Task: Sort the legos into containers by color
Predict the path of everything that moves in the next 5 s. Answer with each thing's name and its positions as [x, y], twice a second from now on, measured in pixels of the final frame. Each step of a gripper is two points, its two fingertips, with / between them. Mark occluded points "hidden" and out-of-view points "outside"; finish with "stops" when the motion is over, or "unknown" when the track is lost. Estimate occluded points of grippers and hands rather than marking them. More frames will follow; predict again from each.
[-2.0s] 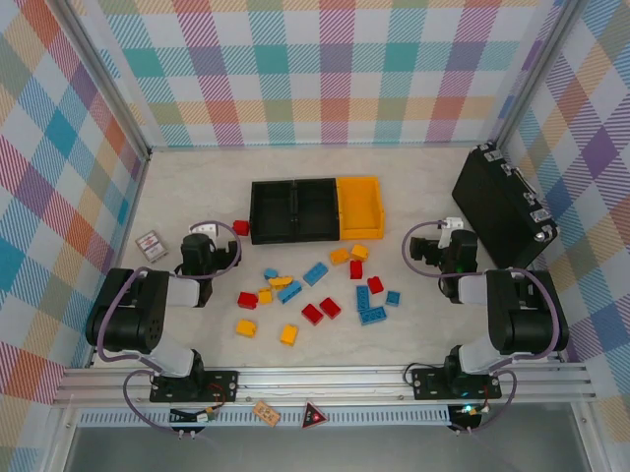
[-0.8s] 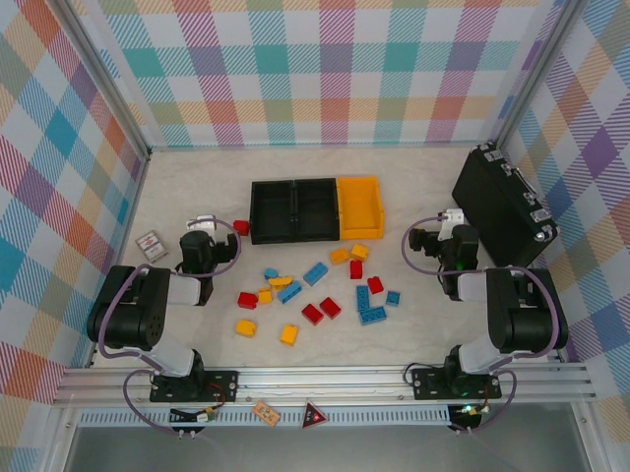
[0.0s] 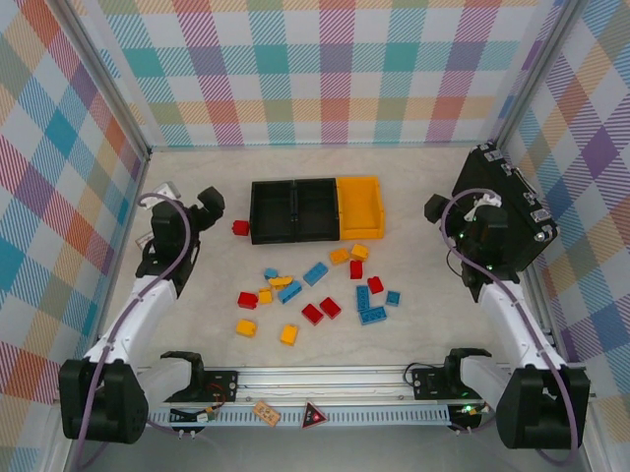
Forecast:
yellow lego brick: [359, 252] [359, 252] [359, 252] [360, 252] [360, 253] [371, 249] hidden hidden hidden hidden [357, 213]
robot's left gripper: [183, 212]/[211, 193] [224, 262]/[240, 251] [249, 293]/[268, 286] [265, 296]/[287, 293] [265, 295]/[287, 291] [269, 295]/[291, 291] [279, 289]/[301, 287] [277, 287]/[298, 284] [274, 287]/[296, 283] [268, 287]/[291, 283] [278, 287]/[302, 285]
robot's right gripper: [434, 200]/[461, 216] [416, 237]/[433, 249] [372, 256]/[395, 264] [354, 248]/[377, 257] [354, 249]/[369, 255] [367, 247]/[380, 250] [359, 217]/[373, 220] [357, 213]/[370, 215] [354, 209]/[373, 213] [363, 226]/[382, 230] [358, 258]/[378, 260]

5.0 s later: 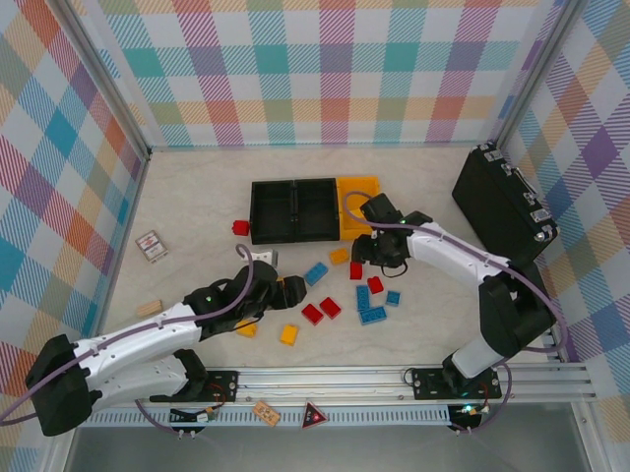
red lego brick: [356, 269] [357, 270] [355, 264] hidden hidden [317, 223] stops
robot's left gripper: [278, 288]/[301, 285] [290, 284]/[312, 283] [284, 285]/[306, 282] [264, 286]/[288, 280] [259, 285]/[283, 279] [256, 285]/[280, 278] [257, 287]/[279, 280] [275, 293]/[297, 290] [288, 297]/[310, 297] stops
robot's right gripper: [358, 258]/[378, 260] [349, 273]/[367, 274] [350, 268]/[360, 268] [330, 234]/[340, 234] [315, 218]/[325, 218] [313, 220]/[326, 219] [317, 221]/[332, 220] [336, 238]/[353, 237] [359, 276]/[377, 276] [354, 292]/[371, 291] [357, 297]/[368, 297]

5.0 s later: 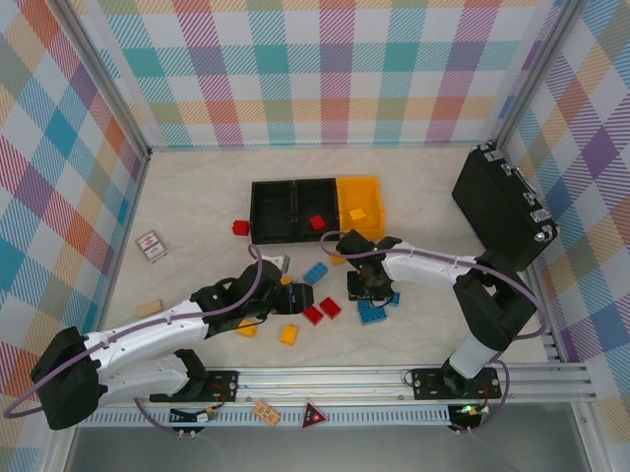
long blue lego brick: [362, 298] [350, 282] [320, 257] [285, 229] [279, 223] [276, 220] stops
robot's left gripper: [288, 295]/[310, 294] [283, 293]/[305, 291] [250, 290]/[272, 282] [241, 294]/[264, 284] [240, 298]/[262, 289] [241, 299]/[263, 289] [248, 302]/[269, 294] [268, 300]/[290, 296] stops
robot's right gripper: [357, 297]/[368, 297] [353, 292]/[362, 292] [310, 252]/[319, 251] [275, 224]/[284, 223] [272, 216]/[282, 215] [272, 214]/[287, 212] [301, 229]/[317, 226] [334, 258]/[356, 256] [331, 257]/[354, 254] [327, 253]/[349, 250] [332, 252]/[346, 251]

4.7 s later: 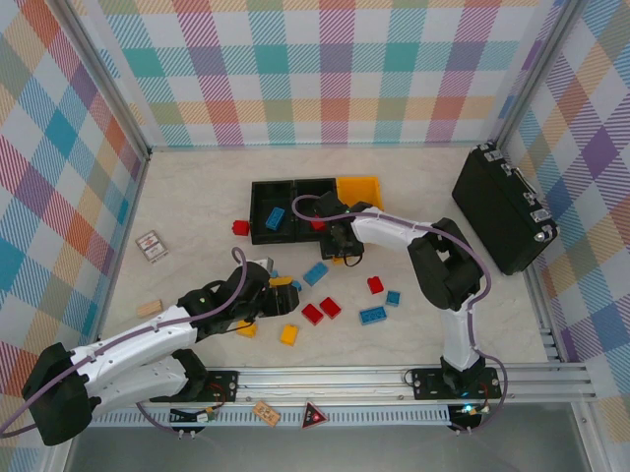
yellow lego brick: [339, 256] [344, 252] hidden hidden hidden hidden [355, 209] [355, 209] [355, 209] [355, 209] hidden
robot's left gripper: [272, 299]/[295, 296] [272, 298]/[295, 295] [278, 294]/[301, 291] [281, 292]/[303, 289] [280, 291]/[303, 288] [258, 297]/[281, 291] [228, 317]/[258, 311] [230, 322]/[259, 318] [244, 323]/[258, 322] [268, 291]/[283, 290] [316, 256]/[330, 256]
robot's right gripper: [330, 253]/[348, 251] [337, 254]/[351, 252] [353, 223]/[367, 223] [351, 217]/[366, 217] [350, 214]/[370, 215] [354, 221]/[374, 221] [333, 280]/[349, 277] [326, 308]/[340, 304] [325, 309]/[339, 306] [349, 281]/[367, 281] [377, 259]/[396, 264]

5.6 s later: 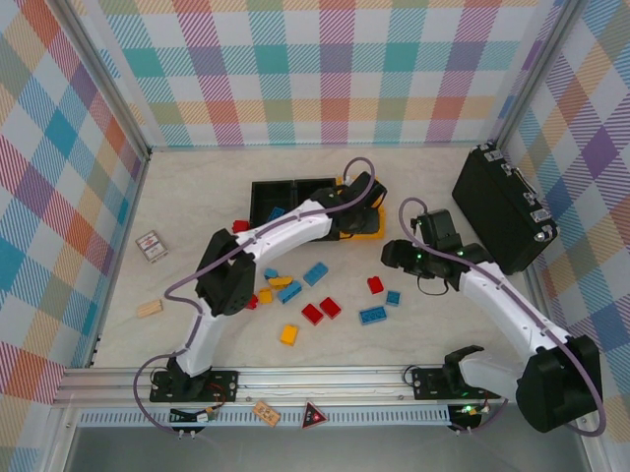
robot's left gripper: [356, 222]/[370, 222] [354, 208]/[367, 208] [356, 211]/[375, 212] [335, 227]/[355, 228] [285, 270]/[306, 269] [272, 284]/[296, 281] [277, 318]/[302, 321] [283, 331]/[292, 333] [298, 308]/[309, 310] [329, 252]/[339, 253] [354, 206]/[364, 206]
robot's right gripper: [386, 256]/[405, 262] [392, 255]/[411, 262] [393, 258]/[411, 264] [390, 262]/[408, 268] [367, 282]/[386, 284] [359, 289]/[377, 290] [351, 309]/[368, 308] [352, 320]/[369, 319] [364, 297]/[382, 298] [381, 266]/[400, 272] [385, 258]/[404, 265]

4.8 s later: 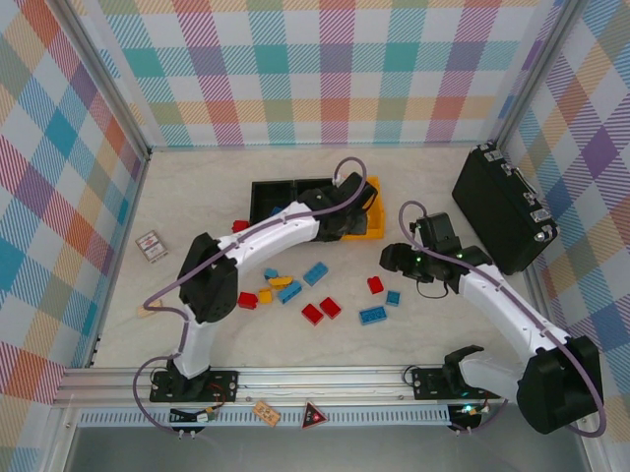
red lego brick: [247, 300] [247, 300] [247, 300] [247, 300] [247, 300] [247, 300] [247, 300] hidden hidden [242, 312] [242, 312]
robot's left gripper: [346, 221]/[356, 221] [360, 195]/[370, 195] [361, 193]/[372, 193] [354, 200]/[370, 200] [321, 217]/[339, 217] [276, 260]/[295, 258] [257, 289]/[277, 285] [257, 292]/[276, 288] [258, 291]/[277, 286] [266, 284]/[282, 280] [264, 291]/[283, 288]
robot's right gripper: [385, 260]/[403, 266] [386, 257]/[404, 264] [387, 258]/[405, 265] [388, 257]/[407, 263] [379, 263]/[397, 268] [355, 284]/[373, 284] [346, 288]/[363, 288] stops

